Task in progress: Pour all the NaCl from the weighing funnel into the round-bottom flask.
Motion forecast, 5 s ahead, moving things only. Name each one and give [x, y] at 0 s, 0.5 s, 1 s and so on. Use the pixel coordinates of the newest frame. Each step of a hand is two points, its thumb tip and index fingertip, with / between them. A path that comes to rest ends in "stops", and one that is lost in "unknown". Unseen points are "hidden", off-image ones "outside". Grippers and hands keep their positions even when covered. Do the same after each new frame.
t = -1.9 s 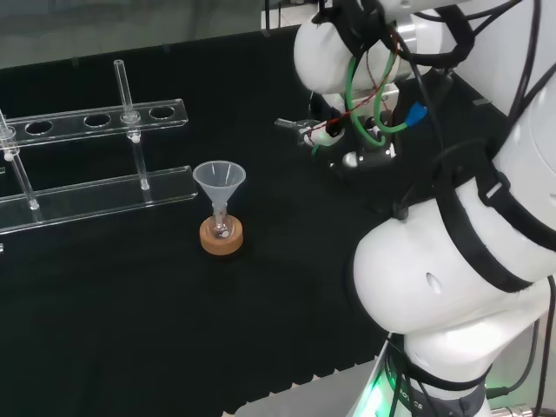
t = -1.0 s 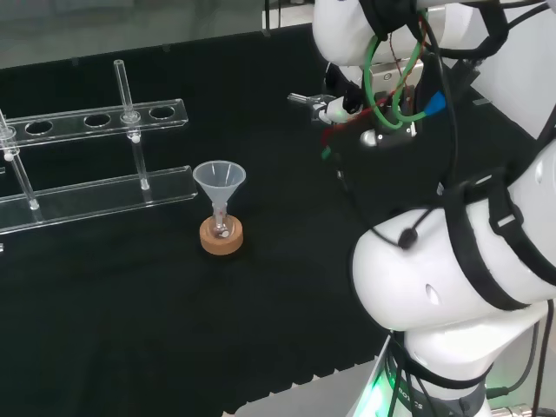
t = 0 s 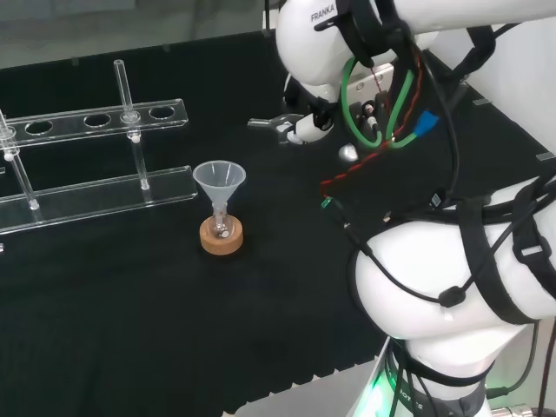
glass weighing funnel: [278, 123] [268, 132] [258, 141] [248, 150] [248, 150] [250, 150] [250, 151] [248, 152] stops
robot hand: [286, 133]/[293, 111] [276, 142]/[281, 120] [267, 150]/[270, 129] [257, 159]/[258, 137] [258, 159]/[257, 137] [259, 158]/[257, 137] [259, 159]/[256, 137] [258, 159]/[254, 138] [258, 156]/[251, 137] stops

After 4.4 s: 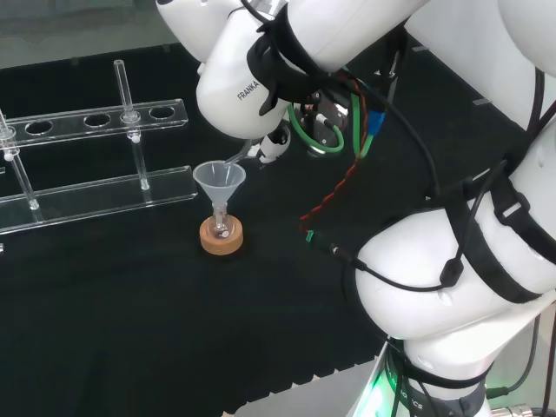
robot hand: [257, 154]/[248, 136] [256, 155]/[247, 137] [255, 157]/[246, 138] [254, 157]/[245, 138] [254, 153]/[243, 135] [253, 149]/[241, 132] [255, 146]/[241, 130] [259, 142]/[244, 127] [262, 137]/[247, 123] stops

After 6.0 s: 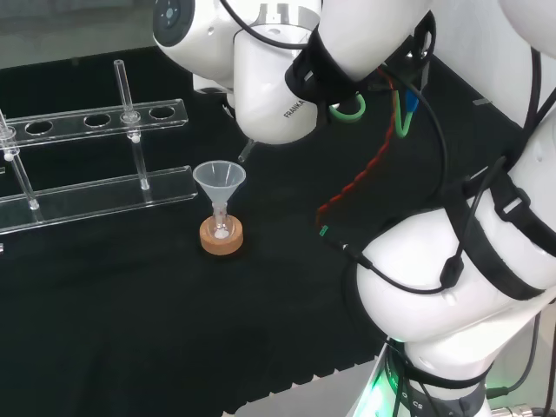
glass weighing funnel: [254, 140] [253, 141] [251, 142] [247, 142] [244, 143] [242, 143] hidden hidden hidden hidden [233, 142]
robot hand: [267, 136]/[248, 123] [266, 137]/[246, 124] [264, 137]/[243, 125] [260, 136]/[239, 125] [257, 137]/[235, 126] [254, 139]/[231, 128] [250, 143]/[226, 133] [246, 147]/[222, 138] [244, 149]/[220, 140] [246, 145]/[222, 136] [245, 138]/[222, 129]

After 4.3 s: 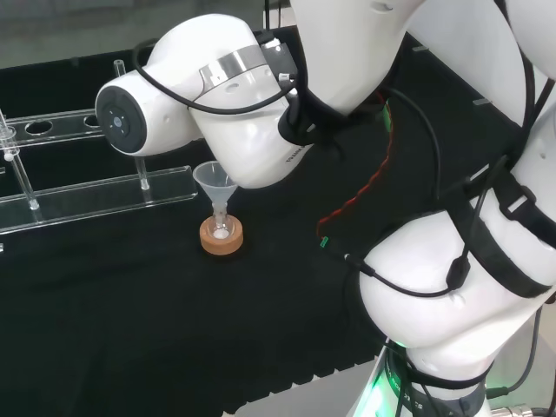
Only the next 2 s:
glass weighing funnel: hidden hidden [234, 138] [239, 118] [242, 102]
robot hand: [246, 148]/[222, 139] [245, 141]/[222, 132] [246, 132]/[224, 122] [252, 113]/[232, 101] [256, 98]/[239, 85]

